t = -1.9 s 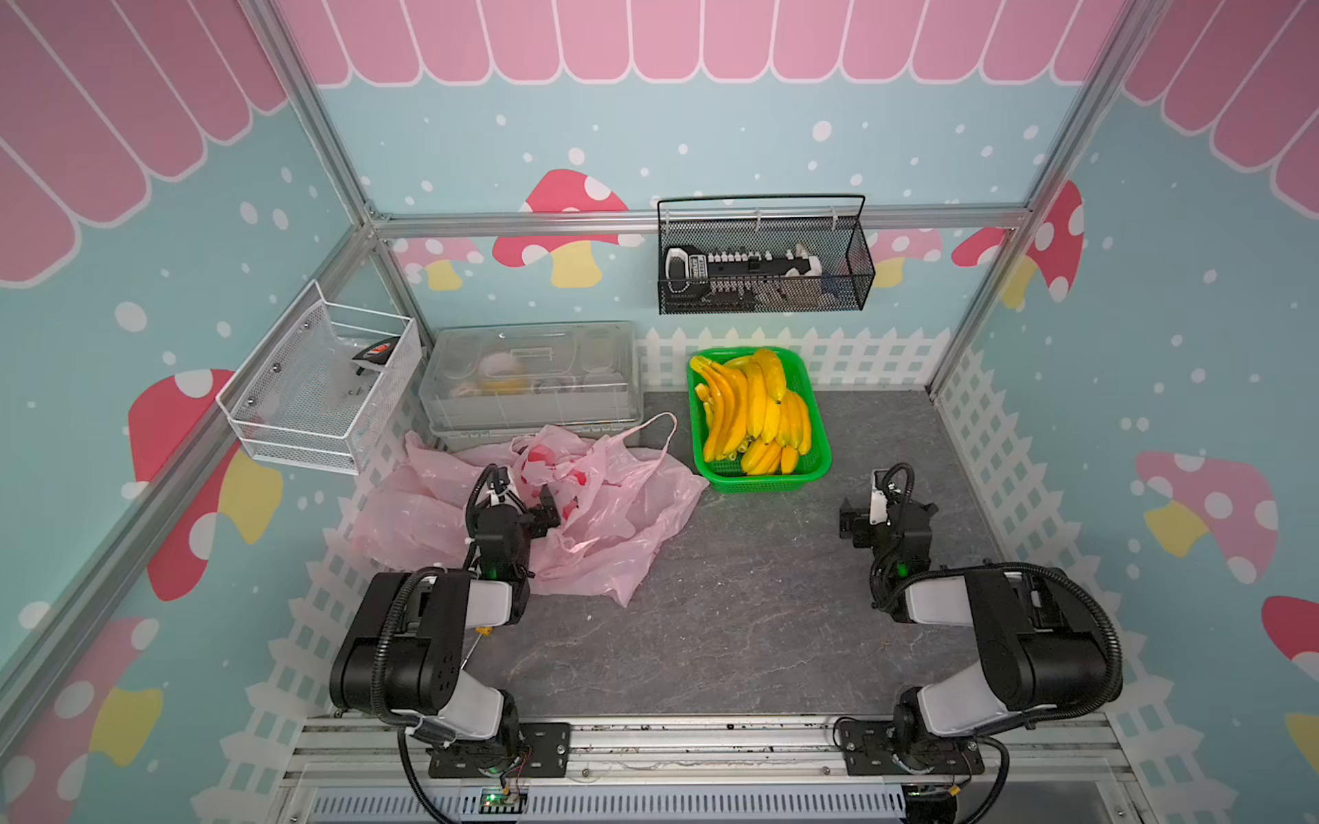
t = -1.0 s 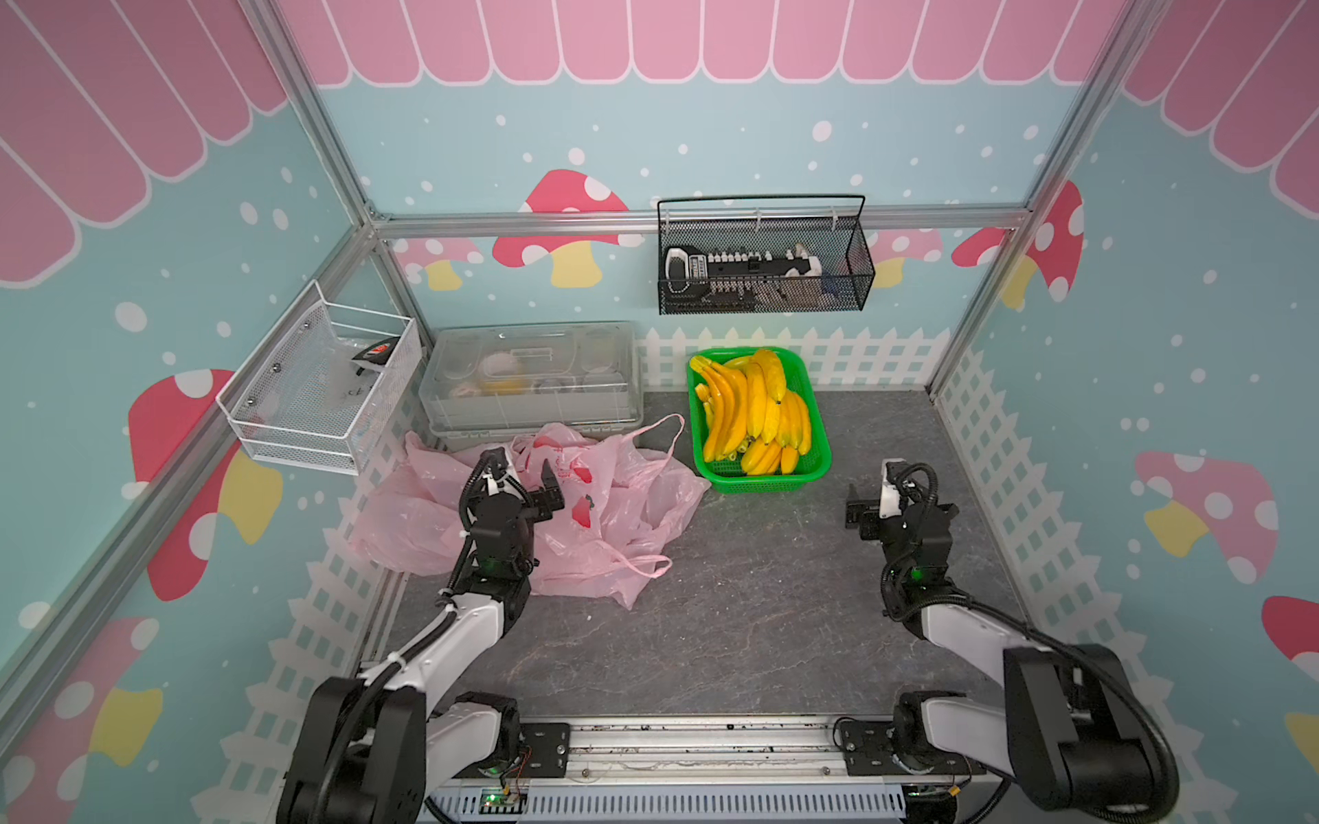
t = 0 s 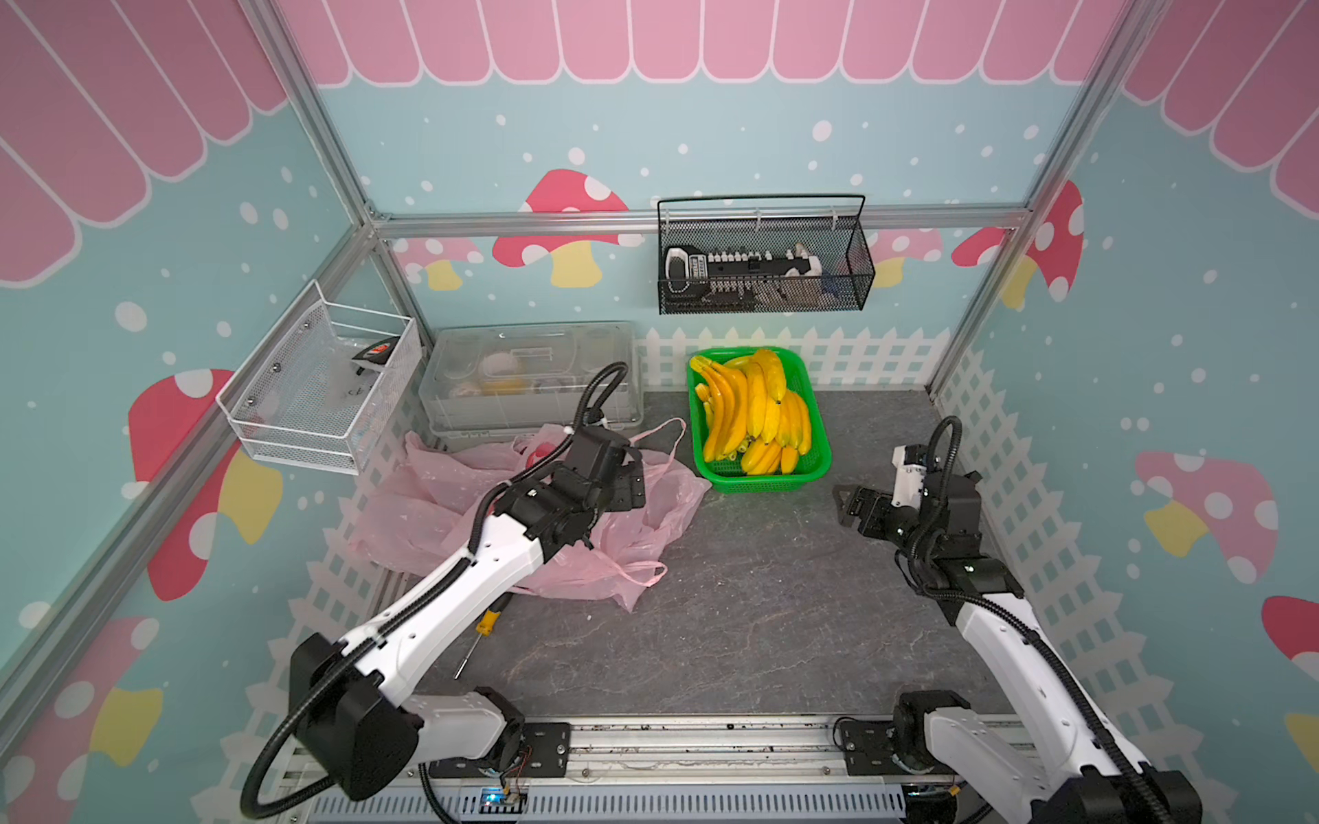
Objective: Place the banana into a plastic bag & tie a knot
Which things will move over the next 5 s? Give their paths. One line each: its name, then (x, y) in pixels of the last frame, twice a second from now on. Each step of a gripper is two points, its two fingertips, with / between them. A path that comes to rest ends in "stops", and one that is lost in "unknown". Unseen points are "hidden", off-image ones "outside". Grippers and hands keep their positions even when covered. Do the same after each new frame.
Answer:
yellow banana bunch: (765, 398) (765, 398) (765, 398) (765, 398) (765, 398) (765, 398) (765, 402) (781, 412) (804, 463) (749, 505) (713, 514)
robot's left gripper: (581, 474)/(634, 473) (595, 468)/(627, 473) (587, 461)/(588, 461) (584, 437)/(585, 436) (628, 460)/(629, 460) (626, 465)/(627, 464) (625, 465)/(626, 465) (626, 468)/(627, 467) (632, 463)/(634, 463) (644, 461)/(645, 461) (649, 454)/(650, 454)
robot's right gripper: (836, 488)/(878, 499) (814, 507)/(856, 514) (786, 525)/(824, 523) (781, 479)/(823, 479) (780, 413)/(812, 420) (770, 379)/(793, 386) (770, 383)/(780, 386) (789, 396)/(798, 399) (812, 466)/(822, 465) (770, 520)/(778, 516) (713, 521)/(721, 518)

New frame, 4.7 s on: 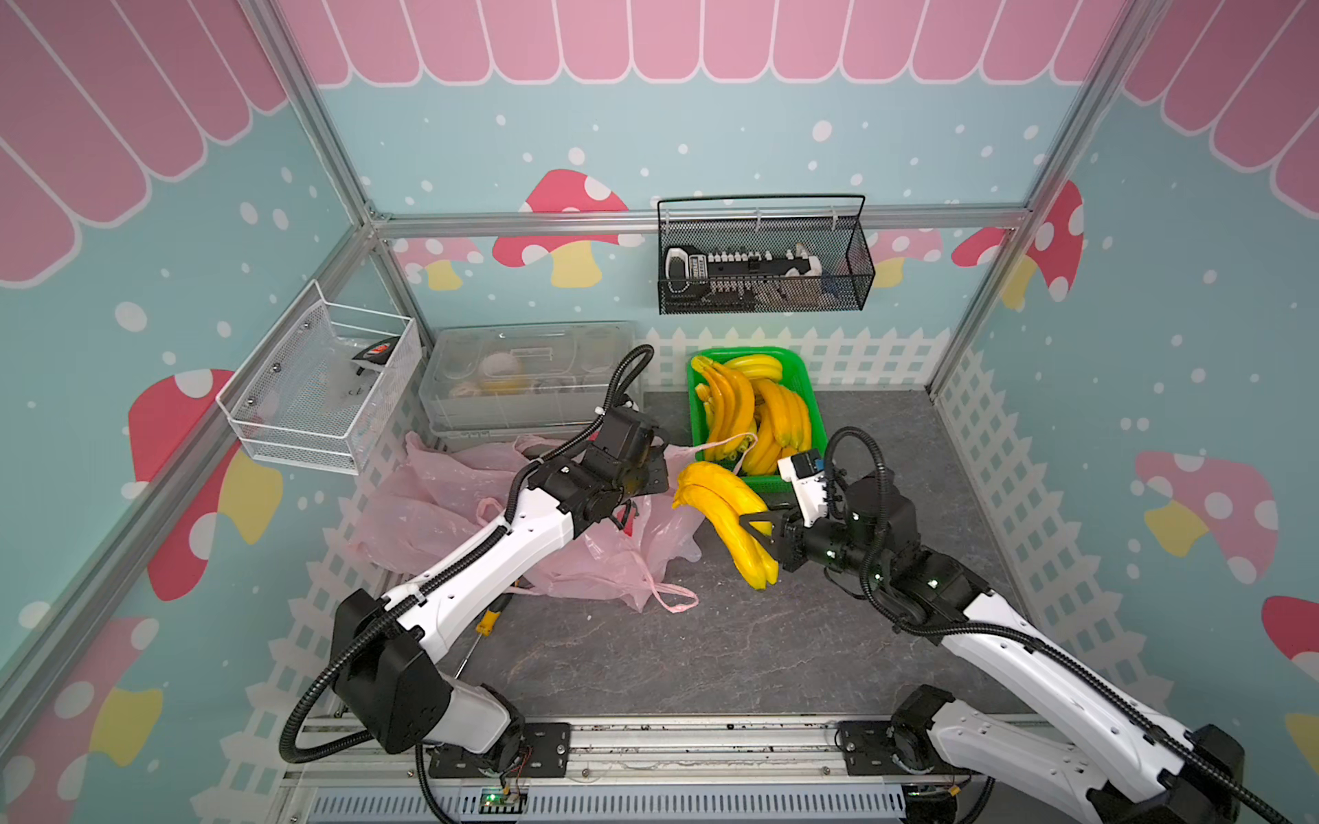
yellow banana bunch: (728, 521) (703, 509) (677, 505) (659, 513) stops
orange-yellow banana bunch: (725, 406) (725, 406) (725, 406) (725, 406) (725, 406) (724, 408) (720, 413) (749, 424) (763, 510) (785, 554) (789, 583)
robot's right gripper: (742, 519)/(750, 515) (696, 504)/(704, 501) (671, 484)/(688, 483) (717, 464)/(753, 452) (737, 445)/(774, 447) (728, 423)/(754, 426) (731, 418)/(743, 420) (760, 418)/(773, 420) (783, 514)/(798, 512) (801, 559)/(816, 556) (801, 586)/(815, 583)

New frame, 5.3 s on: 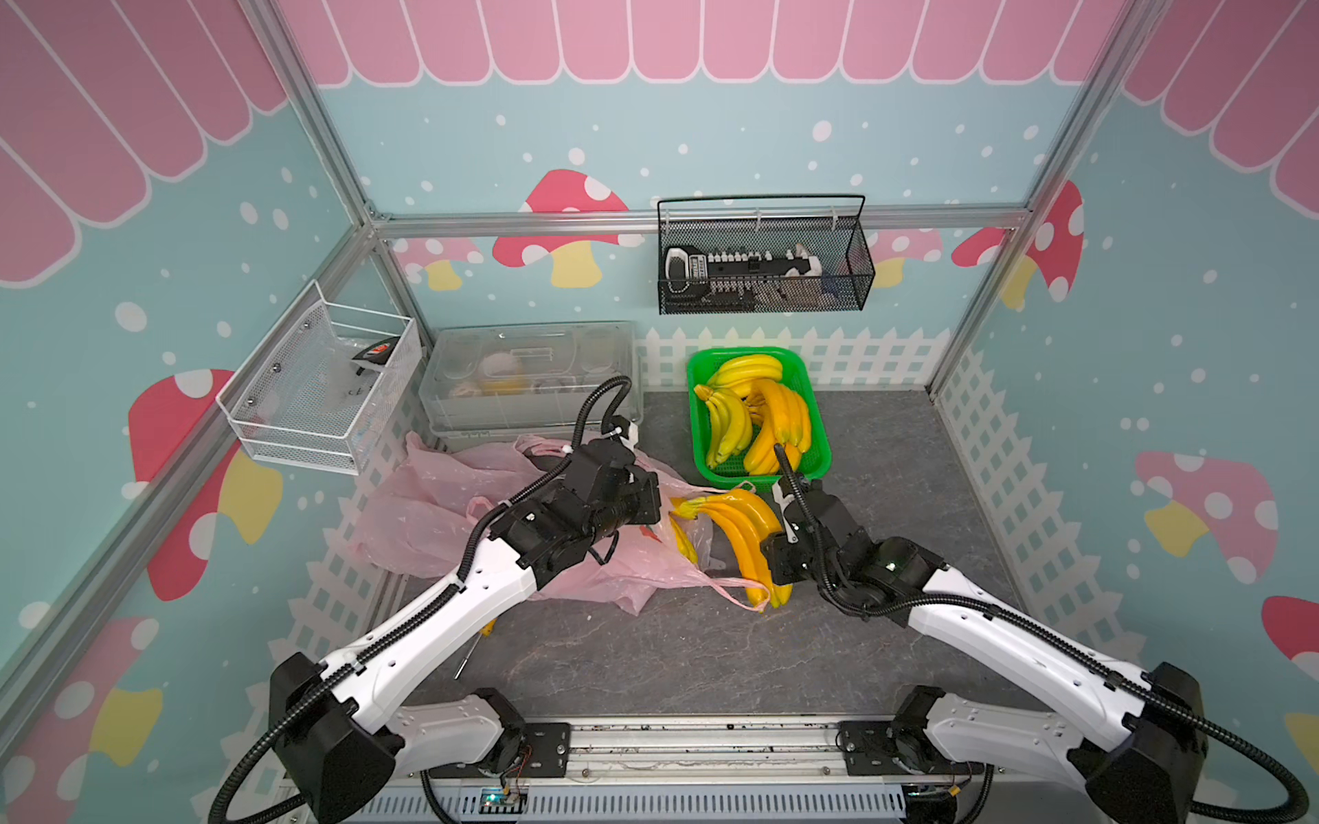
pink plastic bag: (618, 531) (624, 538) (626, 536) (615, 529) (614, 532) (614, 534) (614, 534) (620, 534) (635, 535) (649, 536) (655, 536)
orange-yellow banana bunch: (744, 540) (697, 527) (674, 533) (648, 530) (650, 543) (654, 547) (655, 548) (659, 547) (667, 546) (676, 544) (684, 536)
robot's left gripper: (653, 482)/(654, 482) (662, 486)/(663, 486) (665, 488)/(666, 488) (613, 468)/(614, 467) (610, 466)/(610, 466) (616, 456)/(617, 456) (621, 455)/(622, 454) (635, 447)/(636, 446) (669, 424)/(688, 422) (554, 458)/(596, 463) (646, 468)/(675, 499)
robot's right gripper: (764, 548)/(779, 545) (709, 531)/(723, 526) (669, 521)/(682, 515) (651, 512)/(684, 499) (717, 530)/(750, 507) (723, 584)/(747, 555) (717, 585)/(732, 564) (738, 550)/(738, 550) (752, 502)/(752, 502) (676, 465)/(676, 465) (667, 453)/(667, 453)

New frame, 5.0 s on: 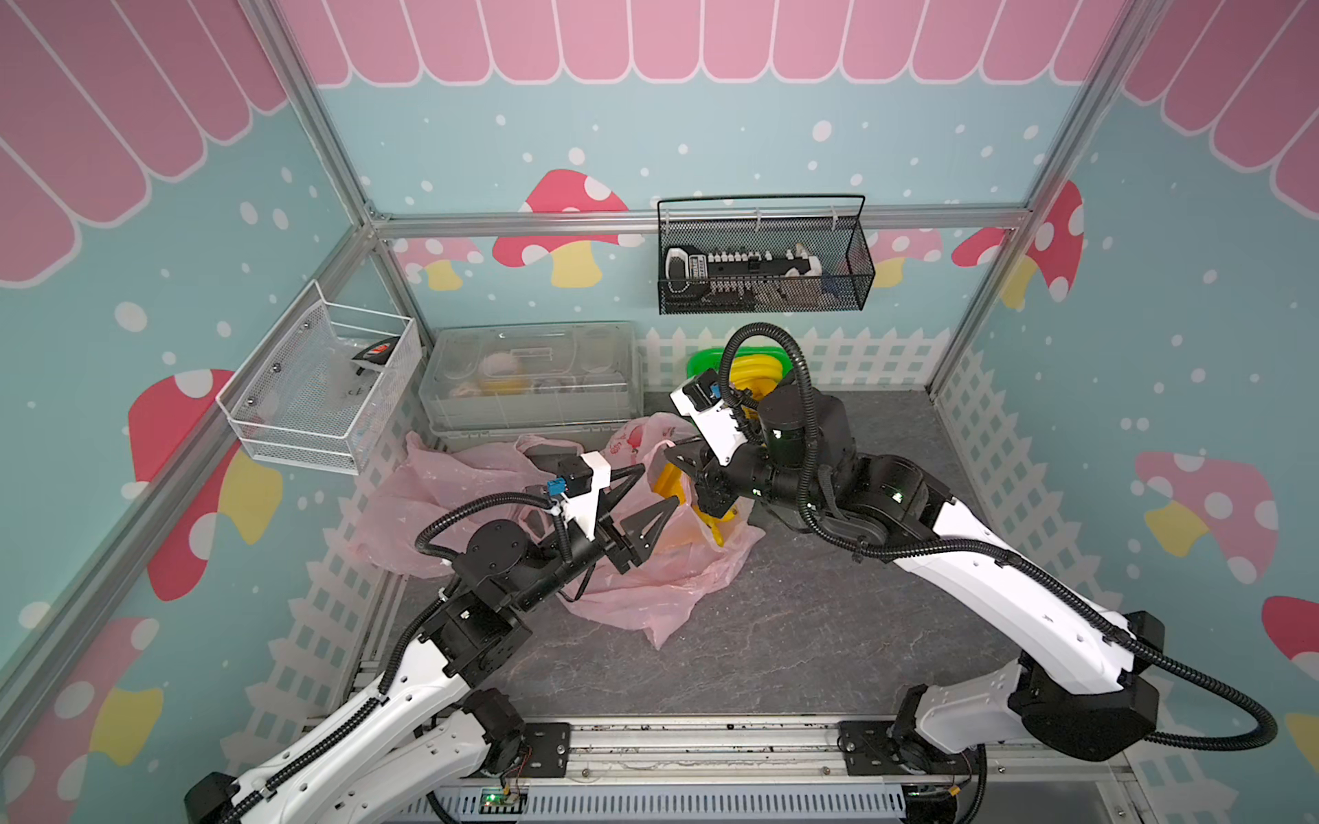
yellow banana bunch: (684, 509) (686, 509) (689, 512) (692, 515) (697, 517) (696, 516) (692, 512) (677, 509) (669, 507) (687, 509) (723, 540)
orange-yellow banana bunch: (684, 536) (686, 536) (689, 537) (692, 538) (695, 540) (693, 539) (685, 535) (669, 529) (658, 526) (673, 532) (708, 566)
robot's left gripper: (646, 468)/(675, 499) (656, 457)/(691, 496) (670, 458)/(702, 494) (690, 465)/(706, 482) (706, 473)/(713, 481) (690, 472)/(691, 472) (677, 467)/(678, 468) (669, 466)/(670, 467) (588, 427)/(589, 427) (583, 392)/(584, 393) (678, 424)/(679, 424)
robot's right gripper: (667, 453)/(667, 453) (670, 460)/(670, 460) (668, 461)/(668, 461) (682, 455)/(682, 455) (688, 451)/(688, 451) (723, 450)/(750, 433) (764, 484)/(788, 472) (759, 458)/(764, 456) (705, 460)/(705, 460) (742, 403)/(742, 402) (802, 445)/(802, 445)

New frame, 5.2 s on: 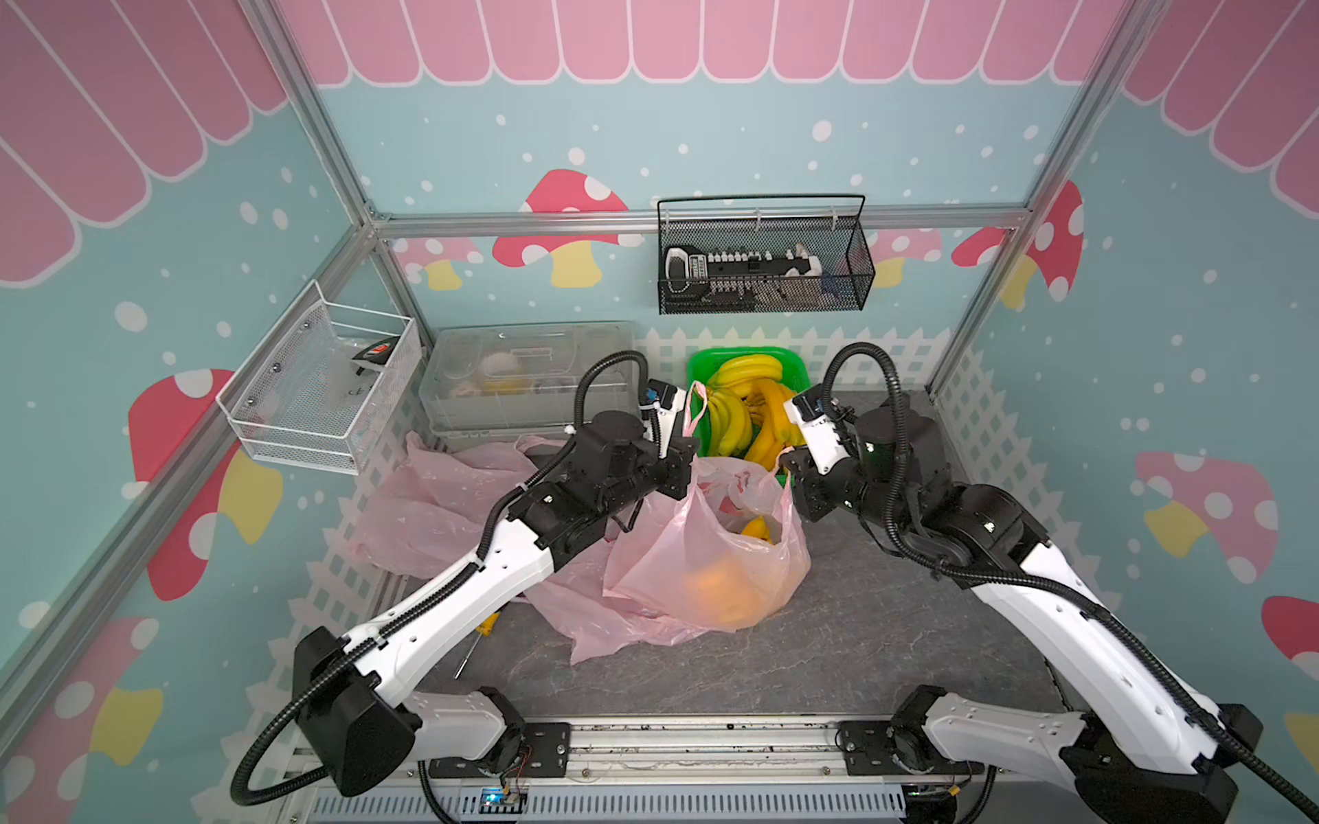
robot's left gripper: (696, 440)/(697, 441) (682, 422)/(683, 423) (736, 490)/(737, 491) (732, 499)/(742, 509) (717, 483)/(734, 502) (734, 487)/(749, 509) (745, 494)/(748, 498) (721, 480)/(735, 497) (719, 479)/(735, 500) (741, 497)/(742, 499) (734, 498)/(735, 499)
robot's right gripper: (783, 456)/(783, 456) (762, 435)/(762, 435) (759, 466)/(759, 465) (744, 469)/(744, 469) (735, 474)/(736, 474) (728, 477)/(728, 477) (722, 477)/(722, 477) (726, 484)/(726, 484) (721, 487)/(721, 487) (722, 484)/(722, 483) (753, 474)/(768, 458)

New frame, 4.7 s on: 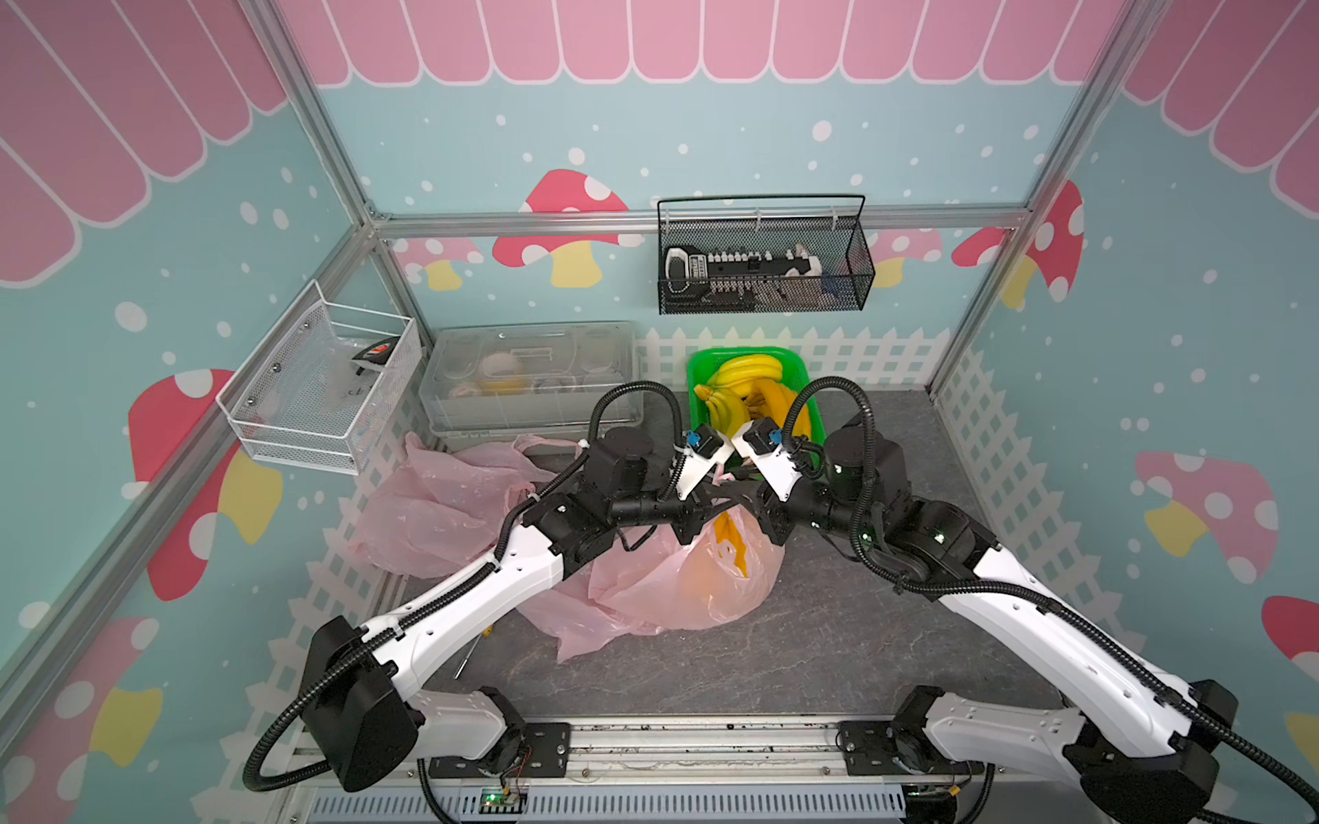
robot's left gripper: (739, 496)/(740, 497) (736, 503)/(736, 504) (740, 512)/(740, 513) (727, 495)/(727, 496) (712, 491)/(716, 496) (700, 501)/(706, 509) stops
robot's right gripper: (722, 486)/(729, 478) (751, 462)/(768, 446) (742, 459)/(745, 456) (754, 467)/(755, 467) (734, 509)/(734, 509) (722, 518)/(723, 518) (717, 525)/(717, 524) (695, 524)/(696, 524) (704, 505)/(704, 505) (699, 514)/(699, 514) (703, 516)/(714, 511)

